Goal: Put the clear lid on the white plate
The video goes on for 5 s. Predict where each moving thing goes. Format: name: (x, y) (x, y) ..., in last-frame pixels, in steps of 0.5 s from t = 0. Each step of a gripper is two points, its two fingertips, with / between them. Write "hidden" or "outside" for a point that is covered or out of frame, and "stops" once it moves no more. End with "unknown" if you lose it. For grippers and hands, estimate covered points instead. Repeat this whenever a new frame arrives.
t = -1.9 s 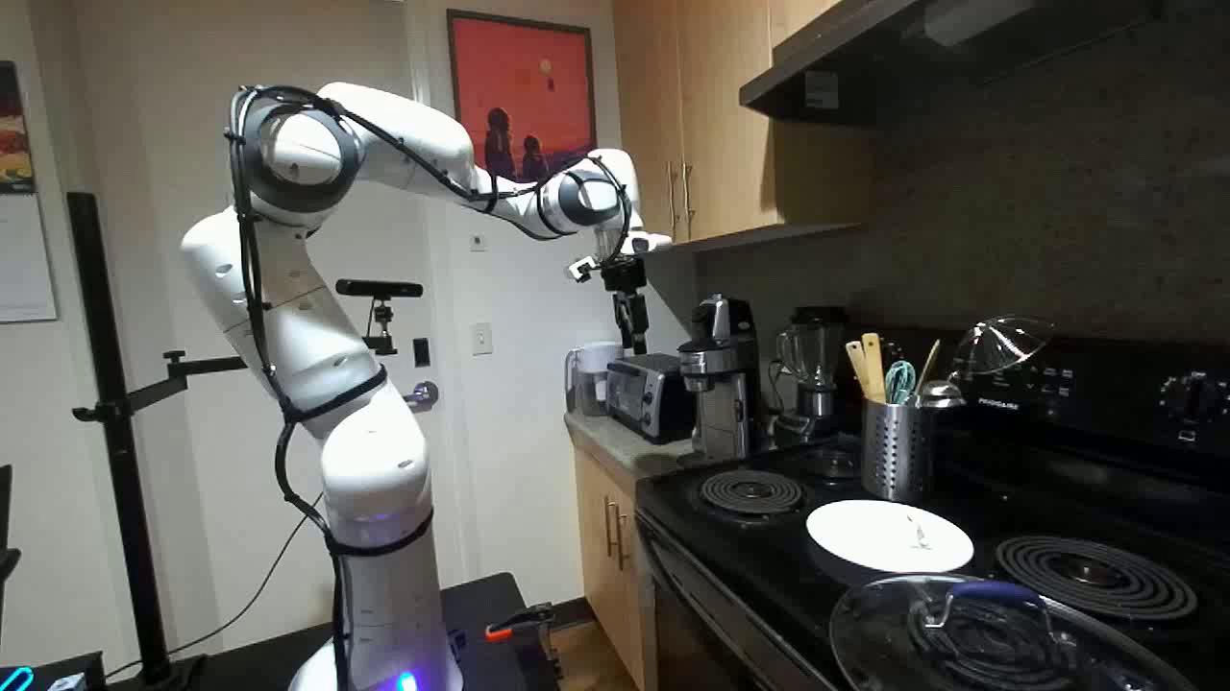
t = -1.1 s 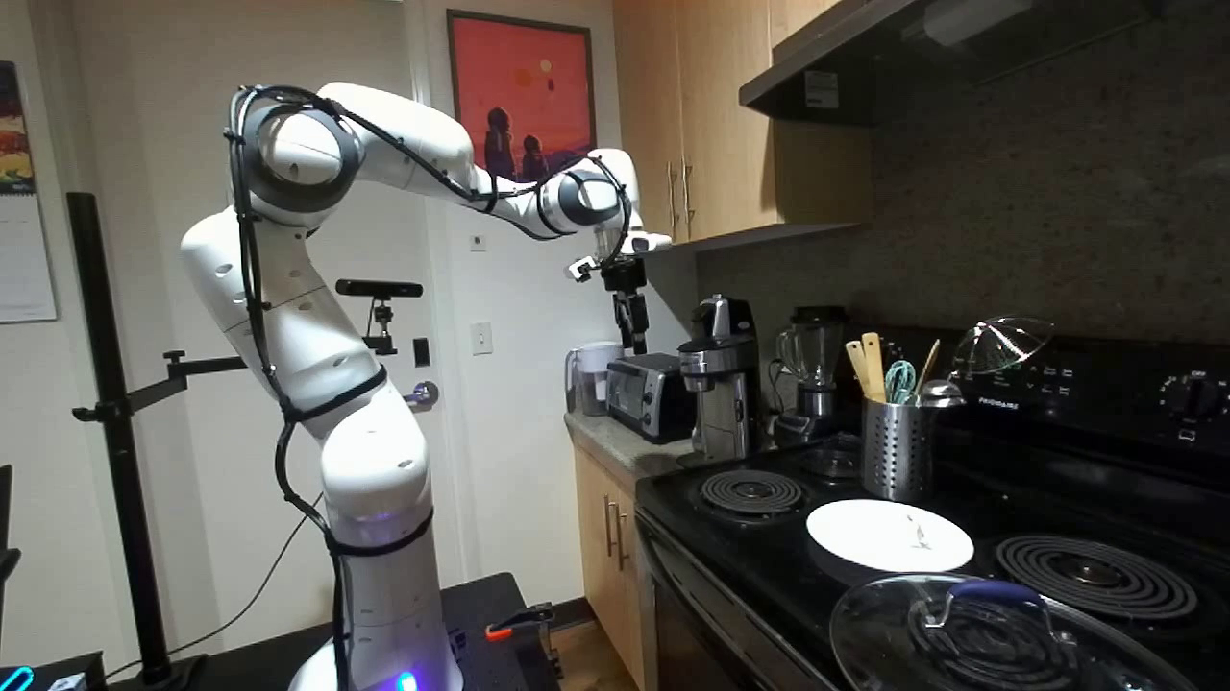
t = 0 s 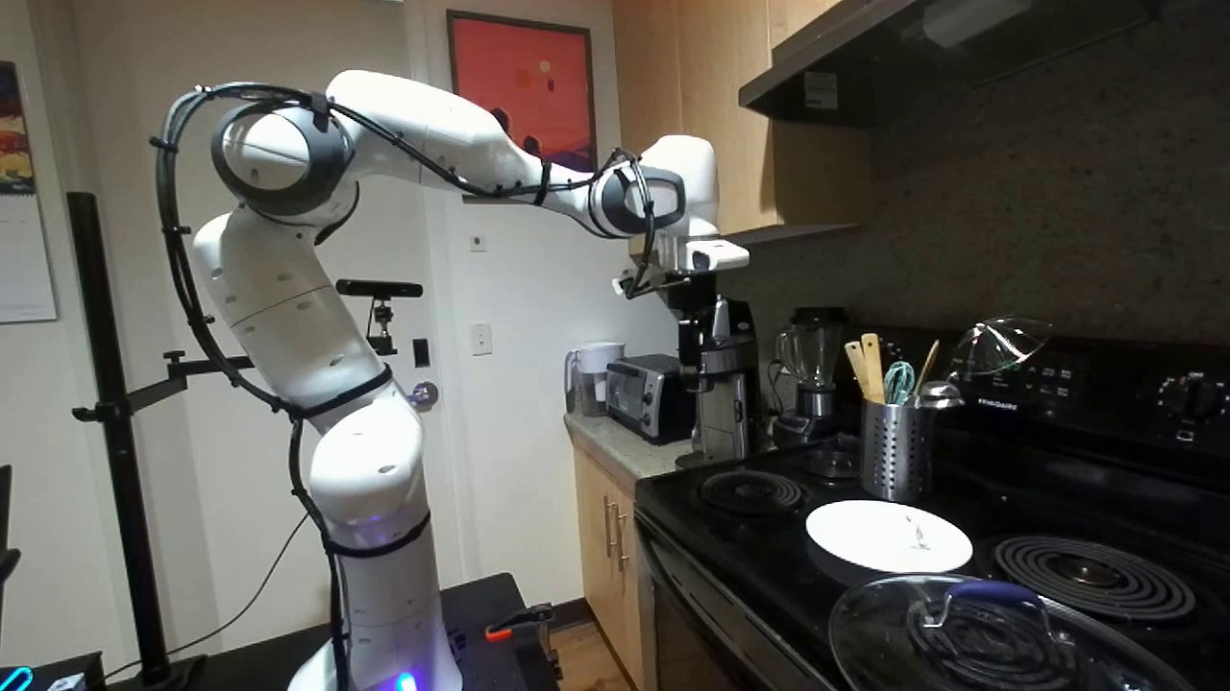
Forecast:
gripper: (694, 386)/(695, 369) (696, 394)/(701, 376) (756, 370)/(774, 347) (840, 402)/(865, 378) (854, 461)/(859, 440) (846, 465)/(844, 444) (865, 489)/(875, 466) (924, 555)/(938, 532) (1001, 596)/(1005, 573) (1019, 595)/(1001, 570) (1003, 591)/(977, 564)

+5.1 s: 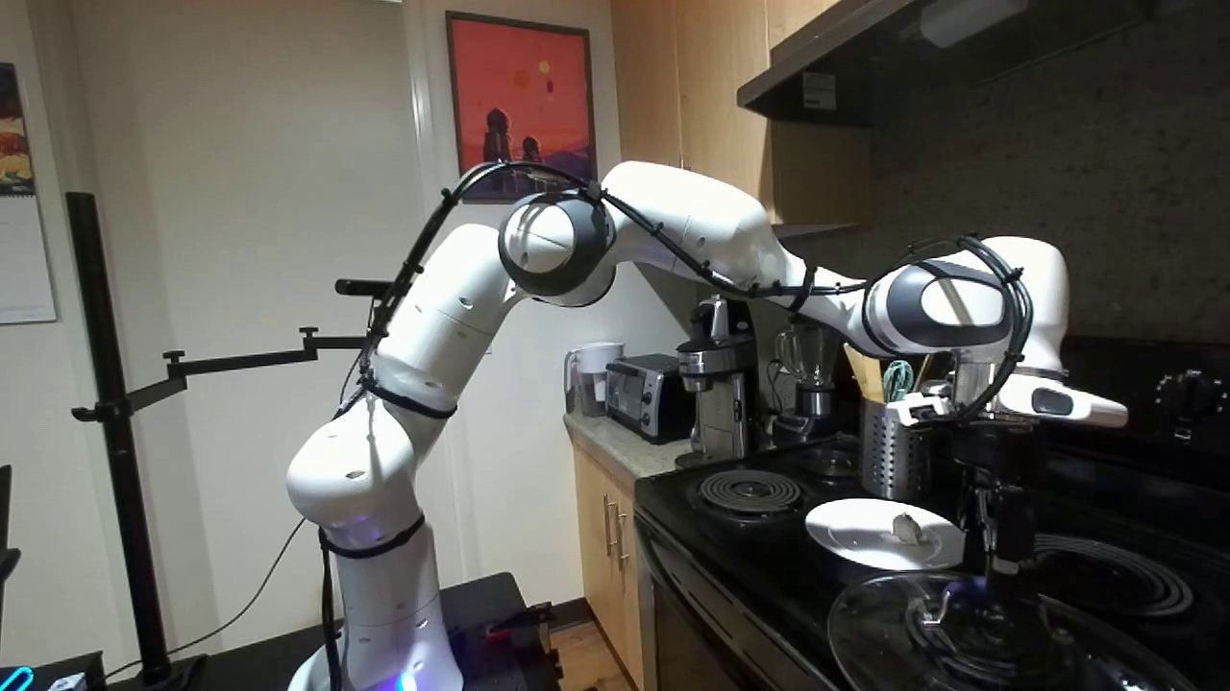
clear glass lid: (1011, 660) (1011, 660) (1012, 657) (1018, 629) (1024, 602) (986, 554) (928, 513) (900, 505) (888, 512) (875, 520) (878, 518)
gripper: (1003, 594)/(976, 566) (1001, 621)/(974, 589) (989, 620)/(973, 599) (987, 611)/(984, 607) (995, 562)/(992, 558) (959, 496)/(956, 493) (906, 466)/(904, 465) (874, 459)/(871, 457) (864, 454)/(861, 452) (863, 483)/(860, 481) (867, 484)/(864, 482)

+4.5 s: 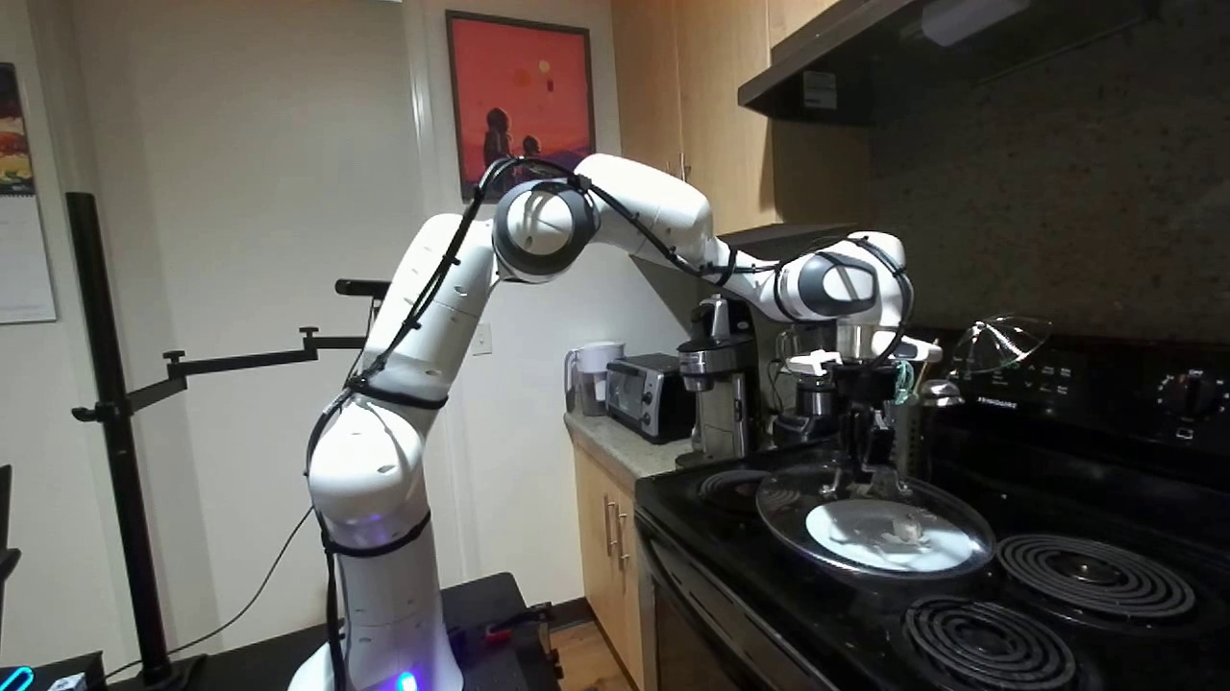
clear glass lid: (874, 520) (879, 518) (883, 516) (887, 516) (889, 523) (892, 530) stops
gripper: (863, 485)/(860, 483) (867, 483)/(864, 481) (870, 478)/(868, 477) (877, 482)/(875, 480) (879, 490)/(876, 488) (882, 496)/(879, 494) stops

